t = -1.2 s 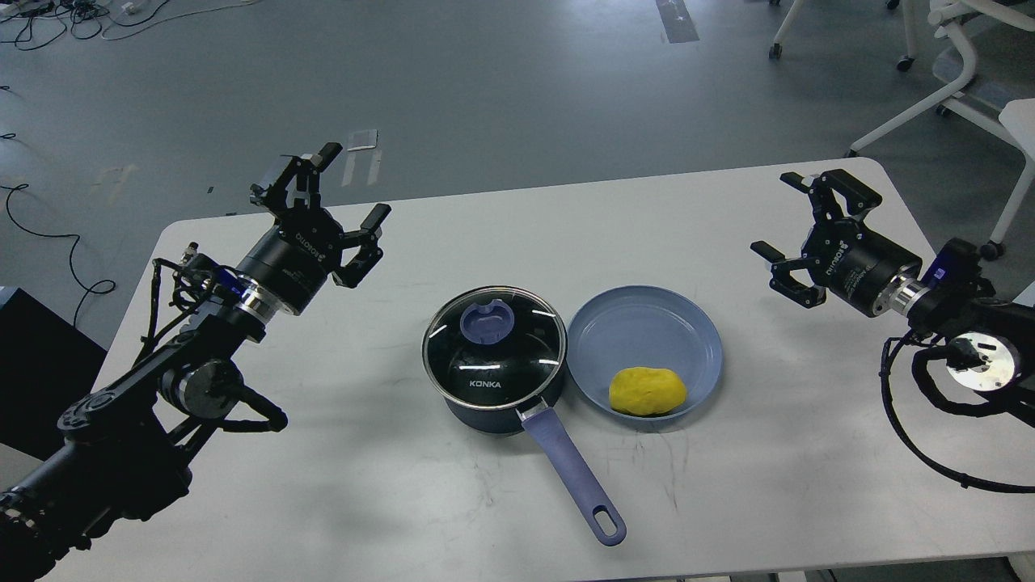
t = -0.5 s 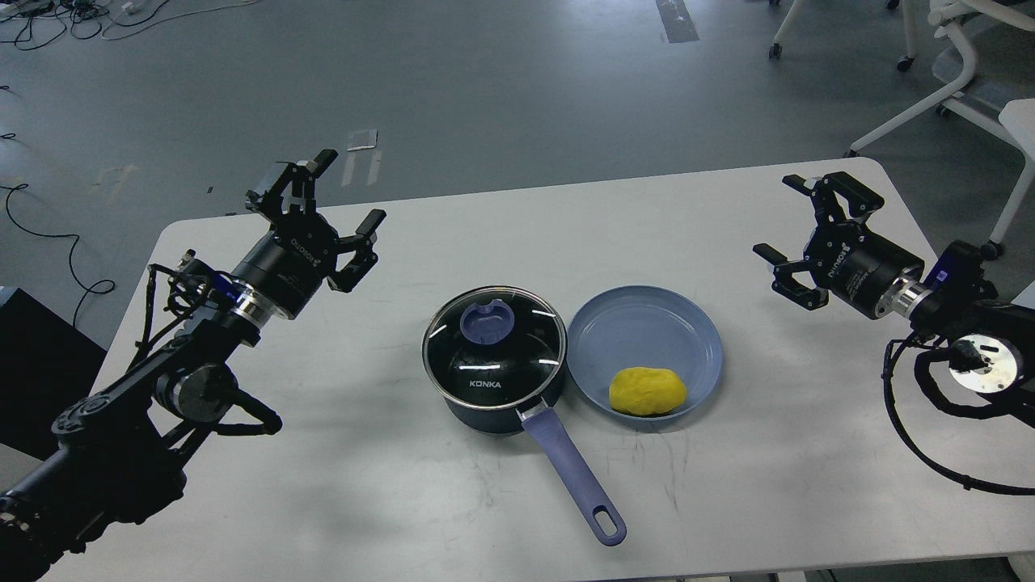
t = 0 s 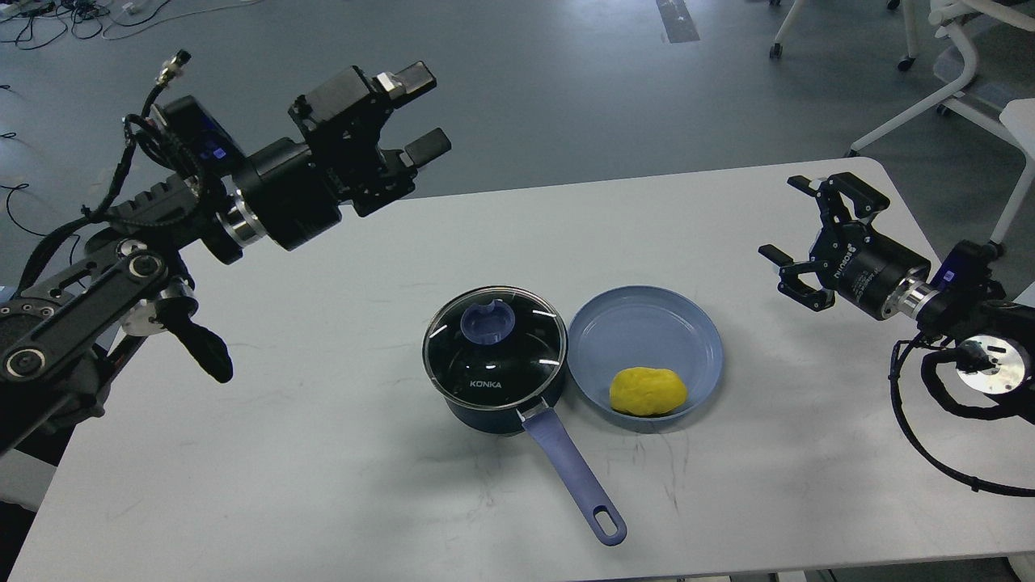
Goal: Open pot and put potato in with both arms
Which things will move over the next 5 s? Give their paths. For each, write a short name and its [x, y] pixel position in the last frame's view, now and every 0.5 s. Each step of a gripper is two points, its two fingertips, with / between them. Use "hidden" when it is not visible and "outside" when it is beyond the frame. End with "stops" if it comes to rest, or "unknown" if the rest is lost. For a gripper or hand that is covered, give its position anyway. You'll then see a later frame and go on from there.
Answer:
glass lid with blue knob: [495, 346] [495, 346] [495, 346] [495, 346] [471, 330] [396, 279] [315, 339] [311, 390] stops
robot's left gripper: [424, 71]/[443, 132] [539, 296]/[502, 254] [524, 343]/[489, 295] [522, 353]/[487, 308] [521, 344]/[503, 321] [428, 279]/[407, 255] [321, 351]/[296, 334] [331, 389]/[289, 363] [327, 306]/[284, 304] [264, 159]/[282, 215] [270, 160]/[292, 217]
robot's right gripper: [790, 181]/[760, 245] [789, 181]/[760, 245] [787, 181]/[759, 245] [787, 181]/[759, 245] [788, 181]/[760, 245] [788, 182]/[760, 246] [787, 183]/[759, 247] [790, 183]/[763, 247] [783, 169]/[764, 235] [675, 254]/[720, 262] [644, 380]/[671, 326]

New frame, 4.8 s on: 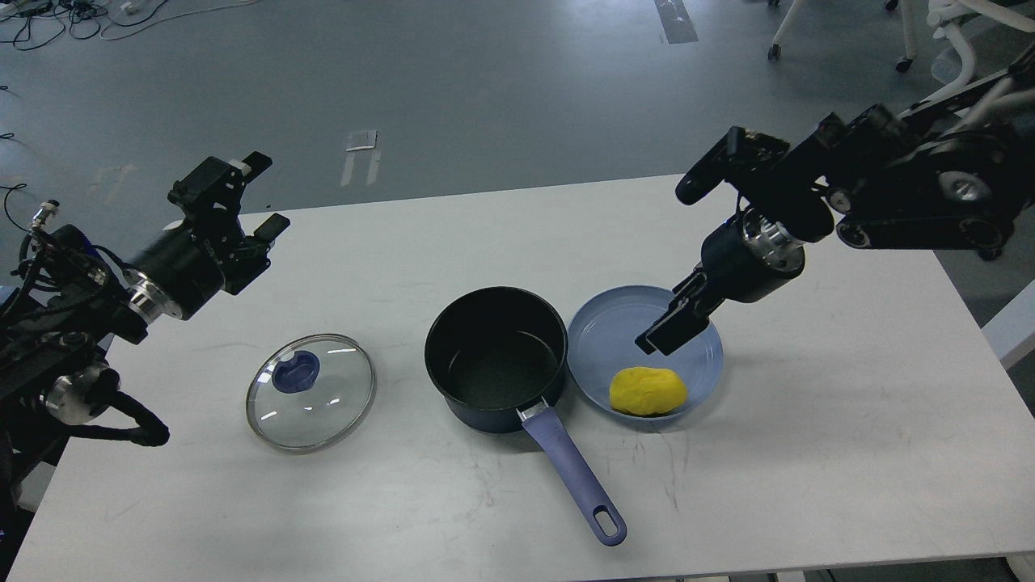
yellow potato: [647, 391] [647, 391] [647, 391] [643, 391] [638, 387] [622, 304] [532, 300] [527, 294] [526, 314] [518, 346] [523, 341]
robot's left gripper: [265, 156]/[287, 212] [273, 162]/[294, 219] [276, 163]/[297, 220] [274, 165]/[295, 221] [274, 165]/[296, 222] [269, 160]/[292, 218] [268, 155]/[293, 213] [273, 158]/[298, 216] [283, 159]/[307, 217] [282, 160]/[306, 218] [284, 171]/[308, 228]
robot's right gripper: [647, 353]/[682, 307] [628, 406]/[647, 347] [629, 414]/[645, 354] [642, 419]/[655, 372] [640, 410]/[647, 382] [629, 326]/[640, 295] [534, 319]/[550, 290] [525, 311]/[548, 289] [510, 328]/[544, 305] [494, 324]/[542, 297] [519, 160]/[566, 182]

